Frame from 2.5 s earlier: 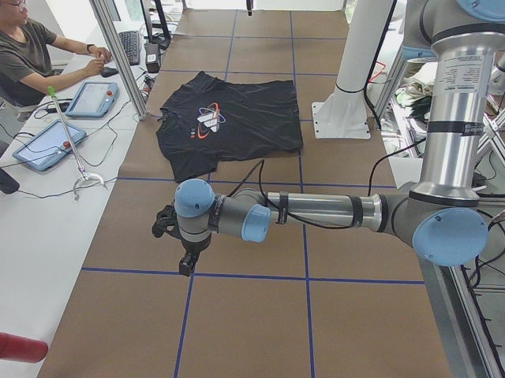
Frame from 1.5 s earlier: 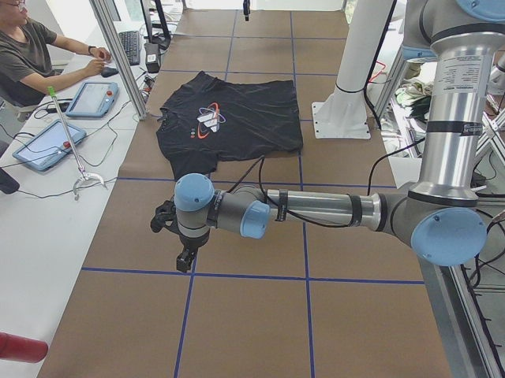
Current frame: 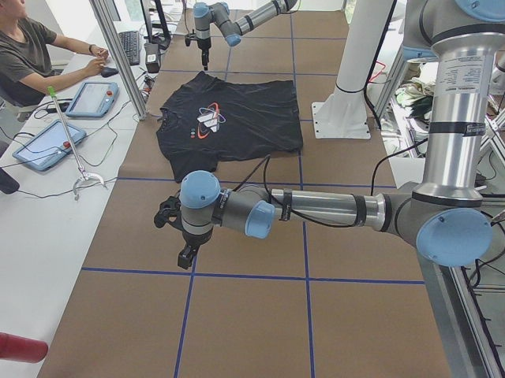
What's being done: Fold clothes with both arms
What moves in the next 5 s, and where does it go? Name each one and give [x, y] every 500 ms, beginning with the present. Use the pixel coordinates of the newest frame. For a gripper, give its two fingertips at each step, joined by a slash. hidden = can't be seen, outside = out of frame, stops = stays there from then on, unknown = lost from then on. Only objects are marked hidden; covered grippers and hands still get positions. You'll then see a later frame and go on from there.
robot's left gripper: [189, 263]/[204, 238] [189, 259]/[204, 235] [190, 258]/[205, 234] [189, 258]/[205, 233] [191, 255]/[207, 231] [192, 255]/[208, 231] [192, 254]/[208, 230] [188, 236]/[204, 214] [184, 200]/[198, 180] [184, 180]/[195, 162] [176, 184]/[185, 171]
robot's right gripper: [206, 70]/[207, 62] [205, 73]/[205, 66] [203, 75]/[203, 69] [202, 72]/[202, 72] [201, 72]/[201, 72] [198, 88]/[198, 88] [195, 96]/[195, 95] [198, 104]/[200, 99] [206, 93]/[210, 86] [223, 71]/[226, 66] [233, 63]/[236, 58]

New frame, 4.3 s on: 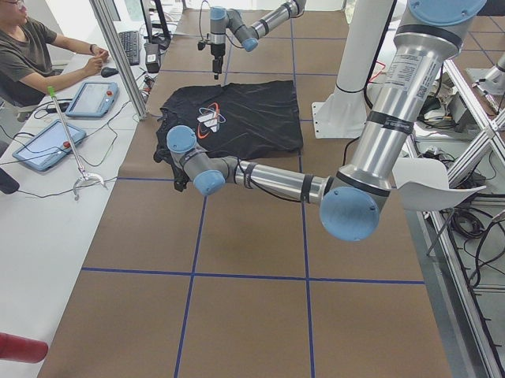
robot's left gripper: [184, 187]/[196, 168] [179, 182]/[190, 166] [174, 184]/[181, 174] [173, 185]/[178, 177] [174, 183]/[177, 179] [175, 175]/[175, 175] [179, 176]/[180, 174] [174, 182]/[180, 173] [175, 182]/[179, 175] stops
robot's right gripper: [216, 80]/[219, 74] [230, 65]/[233, 60] stops

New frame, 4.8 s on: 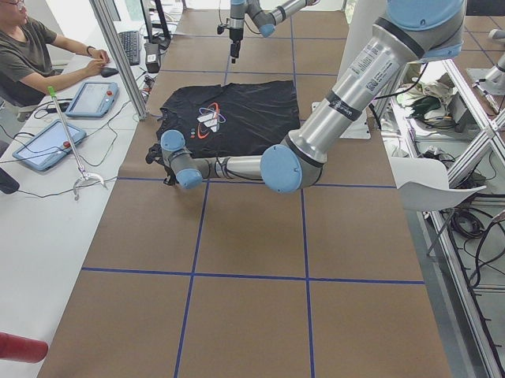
robot's left gripper: [173, 182]/[177, 176] [175, 179]/[175, 179] [178, 169]/[178, 169] [186, 145]/[186, 145] [191, 123]/[191, 123] [188, 122]/[188, 122] [193, 119]/[194, 107] [210, 126]/[212, 108] [217, 126]/[219, 107] stops
robot's right gripper: [234, 63]/[237, 58] [233, 63]/[236, 58] [233, 63]/[236, 58] [233, 63]/[236, 59] [233, 64]/[237, 59] [233, 64]/[236, 59] [233, 68]/[239, 64] [258, 77]/[266, 72] [281, 78]/[290, 72] [288, 80]/[296, 76] [290, 82]/[297, 77]

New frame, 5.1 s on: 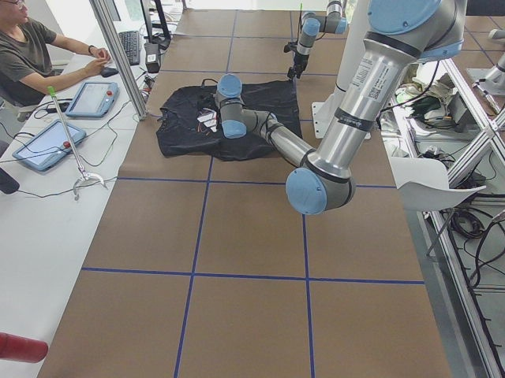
black printed T-shirt: [230, 120] [231, 120] [232, 120] [233, 120] [236, 119] [240, 118] [241, 118] [241, 118] [241, 117] [242, 115] [242, 111]
robot's left gripper: [218, 125]/[220, 106] [218, 126]/[220, 107] [231, 125]/[232, 106] [271, 137]/[268, 117] [301, 153]/[294, 136] [309, 158]/[302, 144] [308, 155]/[302, 143] [306, 154]/[303, 148] [304, 144]/[304, 144] [309, 128]/[309, 128] [310, 110]/[310, 110]
robot's right gripper: [290, 82]/[297, 78] [292, 82]/[294, 80] [294, 78]/[294, 78] [301, 75]/[301, 75] [310, 74]/[310, 74] [310, 73]/[310, 73] [310, 73]/[310, 73] [310, 73]/[310, 73] [310, 72]/[310, 72] [311, 66]/[311, 66] [304, 57]/[304, 57]

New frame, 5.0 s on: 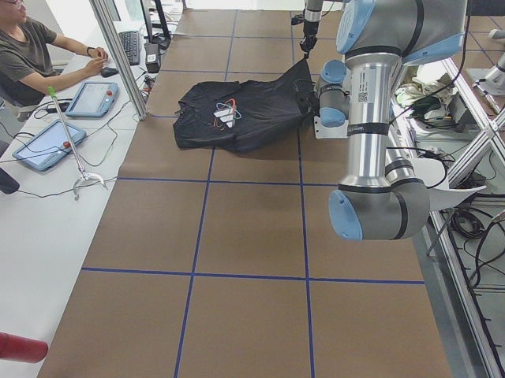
black printed T-shirt: [243, 111] [233, 113] [223, 114] [219, 115] [215, 116] [214, 116] [214, 116] [214, 116] [214, 116] [214, 116] [218, 115]
robot's left gripper: [311, 111]/[311, 111] [277, 105]/[277, 105] [235, 116]/[235, 116] [199, 122]/[199, 122] [182, 135]/[181, 130] [179, 138]/[176, 124] stops
robot's right gripper: [305, 58]/[305, 58] [275, 49]/[275, 49] [242, 47]/[242, 47] [215, 57]/[215, 57] [201, 66]/[203, 65] [197, 66]/[209, 61] [224, 70]/[236, 67] [240, 76]/[249, 73] [247, 79]/[256, 76] [252, 82]/[254, 81] [254, 80]/[254, 80]

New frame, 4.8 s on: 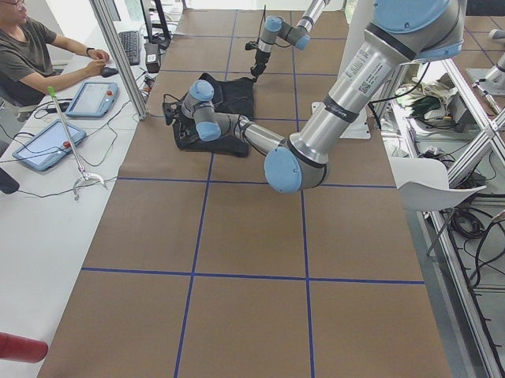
black printed T-shirt: [214, 116] [226, 112] [239, 109] [251, 106] [257, 105] [262, 105] [262, 105] [262, 105] [262, 105] [261, 105] [253, 108]
robot's left gripper: [180, 138]/[176, 124] [180, 138]/[176, 124] [180, 135]/[177, 120] [186, 130]/[183, 115] [204, 131]/[201, 115] [242, 136]/[237, 120] [257, 146]/[252, 133] [256, 148]/[251, 137] [255, 148]/[252, 139] [252, 143]/[252, 143] [218, 136]/[218, 136]
robot's right gripper: [254, 81]/[254, 81] [256, 76]/[256, 76] [274, 68]/[274, 68] [307, 77]/[307, 77] [316, 75]/[317, 74] [290, 62]/[298, 60] [281, 59]/[289, 58] stops

